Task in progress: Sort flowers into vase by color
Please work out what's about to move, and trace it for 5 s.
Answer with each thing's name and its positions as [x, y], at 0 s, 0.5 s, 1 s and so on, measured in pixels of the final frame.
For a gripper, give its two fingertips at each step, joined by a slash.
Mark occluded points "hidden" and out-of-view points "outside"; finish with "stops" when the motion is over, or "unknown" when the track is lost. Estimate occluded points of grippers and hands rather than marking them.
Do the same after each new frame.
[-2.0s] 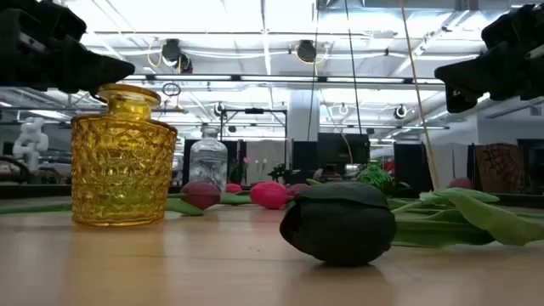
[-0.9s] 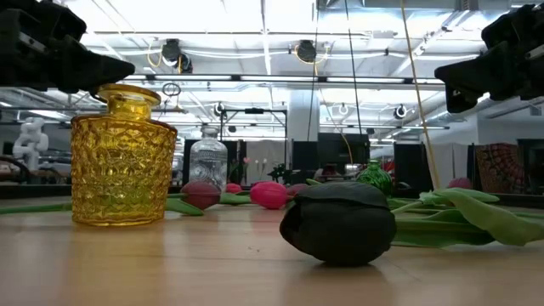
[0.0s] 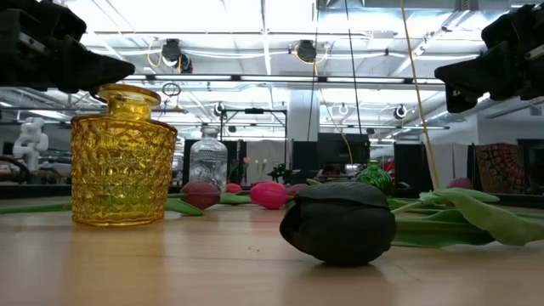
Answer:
robot's left gripper: [133, 71]/[132, 70] [133, 71]/[132, 70] [133, 71]/[132, 70] [133, 71]/[132, 70] [133, 71]/[132, 70] [133, 71]/[132, 70] [133, 71]/[132, 70] [132, 23]/[130, 22] outside outside [208, 9]/[208, 7]
robot's right gripper: [436, 74]/[436, 74] [436, 74]/[436, 74] [436, 74]/[436, 74] [436, 74]/[436, 74] [436, 74]/[436, 74] [436, 74]/[436, 74] [436, 74]/[436, 74] [436, 74]/[436, 74] [436, 73]/[436, 73] [434, 74]/[434, 74] [446, 36]/[446, 36]

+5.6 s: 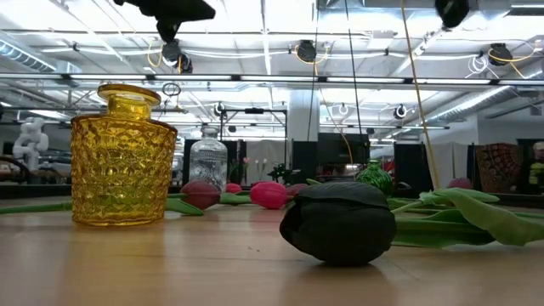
pink tulip: [185, 191] [185, 191] [185, 191] [185, 191] [185, 191] [185, 191] [185, 191] [185, 191] [187, 191] [187, 185] [192, 138]
robot's left gripper: [214, 18]/[213, 17] [205, 32]/[205, 30] [192, 57]/[192, 56] [160, 108]/[160, 108] [155, 160]/[156, 161] [144, 192]/[151, 195] [145, 202]/[153, 204] [141, 207]/[146, 208] [145, 207]/[145, 207] [142, 191]/[142, 191] [159, 142]/[159, 142]
robot's right gripper: outside [393, 65]/[393, 65] [368, 86]/[368, 86] [355, 84]/[355, 84] [354, 85]/[354, 85] [364, 87]/[364, 87] stops

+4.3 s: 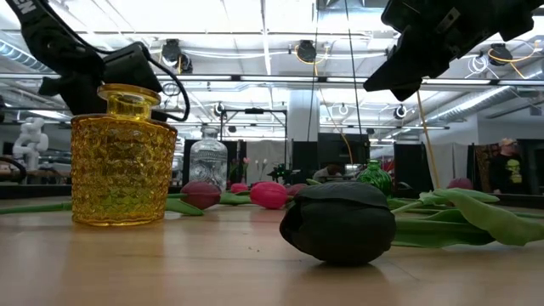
pink tulip: [190, 190] [186, 166] [200, 98] [211, 47] [204, 30] [197, 12] [204, 5] [221, 5] [235, 5] [241, 5] hidden
robot's left gripper: [147, 198]/[148, 198] [148, 167]/[148, 167] [177, 102]/[177, 102] [201, 44]/[201, 44] outside outside outside outside outside outside [251, 8]/outside
robot's right gripper: [365, 86]/[365, 86] [365, 86]/[365, 86] [359, 77]/[359, 77] [345, 63]/[345, 63] [332, 24]/[332, 24] [311, 8]/[311, 8] outside outside outside outside outside

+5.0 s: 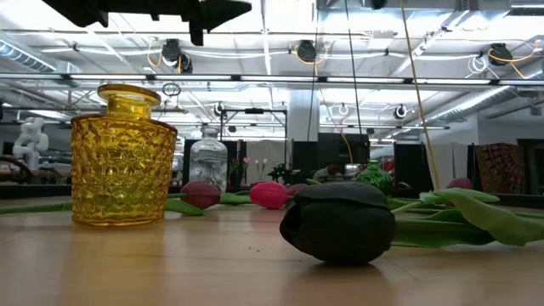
pink tulip: hidden [374, 21] [352, 63] [348, 68] [344, 74] [341, 84] [339, 98] [341, 111] stops
robot's left gripper: [251, 8]/outside [248, 17]/[253, 2] [248, 18]/[253, 3] [249, 19]/[254, 4] [249, 21]/[254, 6] stops
robot's right gripper: outside [365, 28]/[365, 29] [348, 66]/[348, 66] [343, 81]/[343, 81] [342, 83]/[342, 83] [340, 87]/[340, 87] [337, 101]/[338, 101] [357, 110]/[362, 111] [395, 101]/[399, 102] [406, 143]/[409, 139] [403, 168]/[405, 164]

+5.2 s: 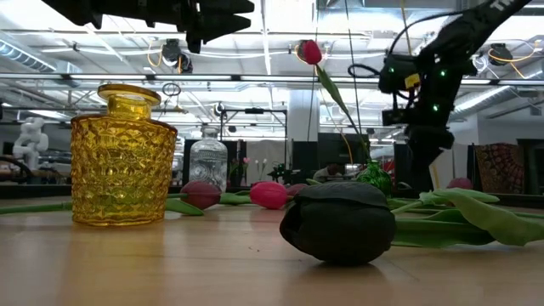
tulip with green stem: [395, 198] [395, 198] [395, 198] [392, 196] hidden hidden hidden hidden hidden [342, 3] [340, 5]
robot's left gripper: [250, 23]/[253, 8] [250, 21]/[253, 7] [251, 18]/[254, 4] [251, 18]/[254, 4] [251, 19]/[254, 5] [251, 6]/outside outside outside outside outside [353, 4]/[353, 3]
robot's right gripper: [410, 182]/[409, 178] [409, 195]/[408, 189] [415, 212]/[414, 208] [412, 205]/[412, 205] [396, 152]/[396, 152] [391, 39]/[391, 39] outside outside outside outside outside

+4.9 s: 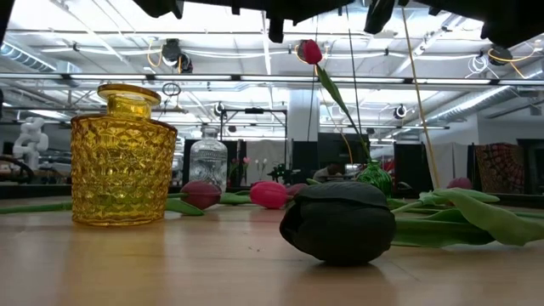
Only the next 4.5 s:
tulip with green stem: [340, 5] [338, 3] [337, 3] [338, 3] [339, 2] [341, 3] [344, 3] [345, 3] [353, 7] [378, 20]
robot's left gripper: outside [348, 24]/[349, 22] [349, 23]/[349, 22] [347, 28]/[348, 27] [349, 21]/[350, 20] [341, 47]/[342, 46] [338, 56]/[338, 54] [337, 57]/[338, 56] [335, 63]/[339, 53] [326, 81]/[333, 64]

